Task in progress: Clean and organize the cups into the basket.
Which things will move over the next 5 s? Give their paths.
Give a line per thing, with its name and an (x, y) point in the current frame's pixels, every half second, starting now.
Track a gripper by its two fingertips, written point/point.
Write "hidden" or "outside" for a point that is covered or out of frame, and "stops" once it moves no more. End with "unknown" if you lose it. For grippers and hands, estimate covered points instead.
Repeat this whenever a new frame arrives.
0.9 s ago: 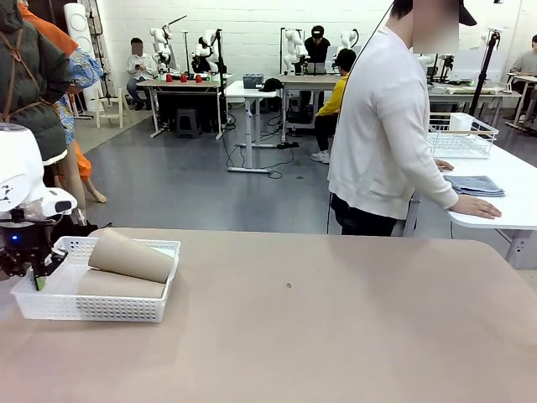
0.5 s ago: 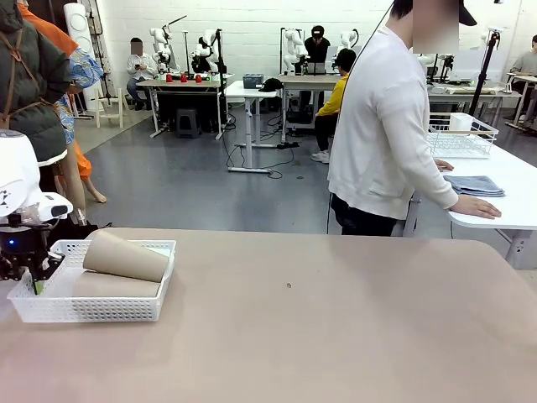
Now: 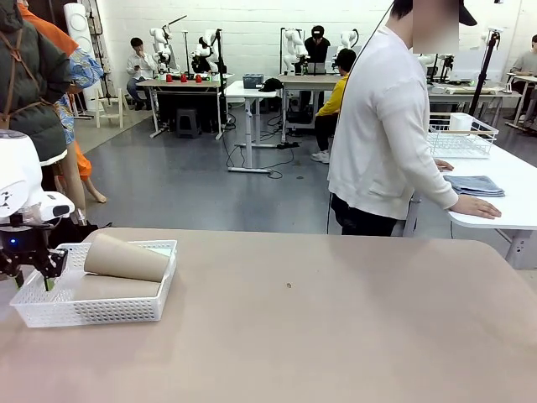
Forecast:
robot's left gripper: (54, 286)/(10, 283) (53, 284)/(8, 281) (53, 275)/(7, 271) (61, 245)/(10, 244) (66, 245)/(15, 248) (67, 244)/(15, 247) (23, 219)/outside outside outside stops

